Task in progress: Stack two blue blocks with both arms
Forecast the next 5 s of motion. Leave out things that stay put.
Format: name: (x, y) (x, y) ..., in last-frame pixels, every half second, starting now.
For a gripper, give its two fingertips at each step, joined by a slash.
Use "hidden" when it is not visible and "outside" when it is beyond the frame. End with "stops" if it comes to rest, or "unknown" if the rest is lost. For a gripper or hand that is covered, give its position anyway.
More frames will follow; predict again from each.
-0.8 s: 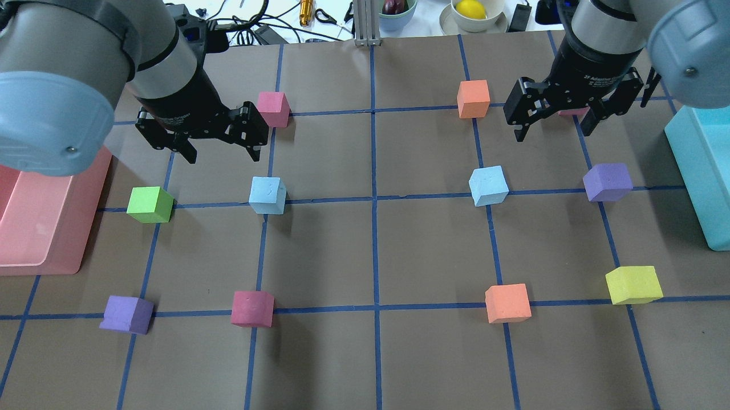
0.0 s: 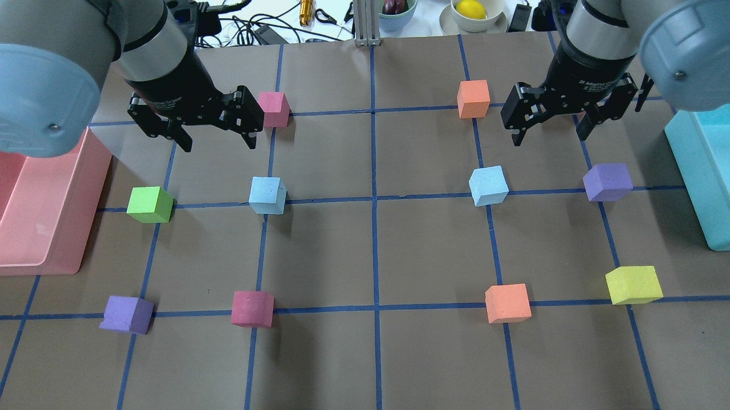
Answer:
light blue block: (488, 186) (488, 186) (488, 186) (488, 186) (488, 186) (490, 185) (479, 176) (438, 165) (388, 181) (377, 192) (373, 194)
robot's left gripper: (193, 148)/(252, 144) (192, 154)/(251, 151) (191, 153)/(250, 150) (190, 154)/(249, 151) (191, 154)/(249, 151) (191, 154)/(249, 151) (191, 154)/(249, 151) (194, 152)/(251, 149) (227, 153)/(274, 152) (233, 179)/(274, 177) (243, 198)/(282, 195)
robot's right gripper: (517, 141)/(576, 137) (504, 142)/(557, 138) (491, 146)/(538, 142) (480, 173)/(522, 167) (475, 188)/(514, 182) (471, 183)/(508, 177) (474, 174)/(496, 171) (423, 159)/(447, 158) (377, 178)/(398, 178) (367, 189)/(388, 189) (364, 191)/(385, 191)

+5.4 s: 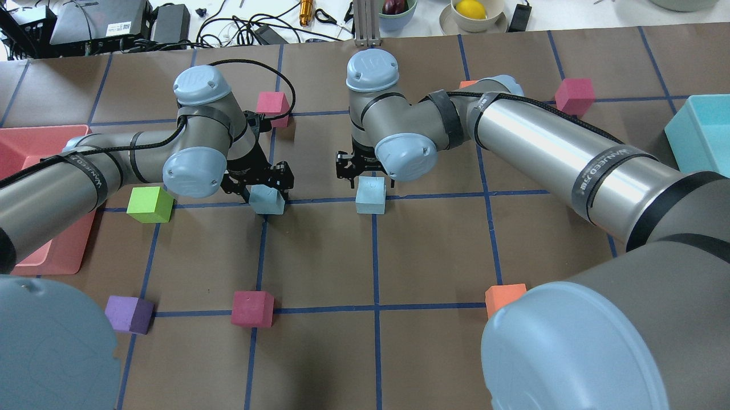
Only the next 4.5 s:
light blue block: (268, 195) (271, 187) (306, 169) (358, 169) (367, 182) stops
robot's left gripper: (248, 199)/(285, 196) (256, 192)/(278, 190) (296, 167)/(319, 166) (349, 169)/(371, 172) (356, 180)/(378, 183) (356, 185)/(378, 188) (350, 182)/(382, 186) (334, 165)/(378, 169) (273, 121)/(328, 122) (222, 128)/(279, 129)
robot's right gripper: (356, 185)/(391, 185) (372, 147)/(414, 149) (436, 110)/(484, 112) (505, 109)/(563, 109) (520, 113)/(582, 112) (521, 124)/(583, 123) (527, 133)/(590, 132) (531, 125)/(595, 123) stops

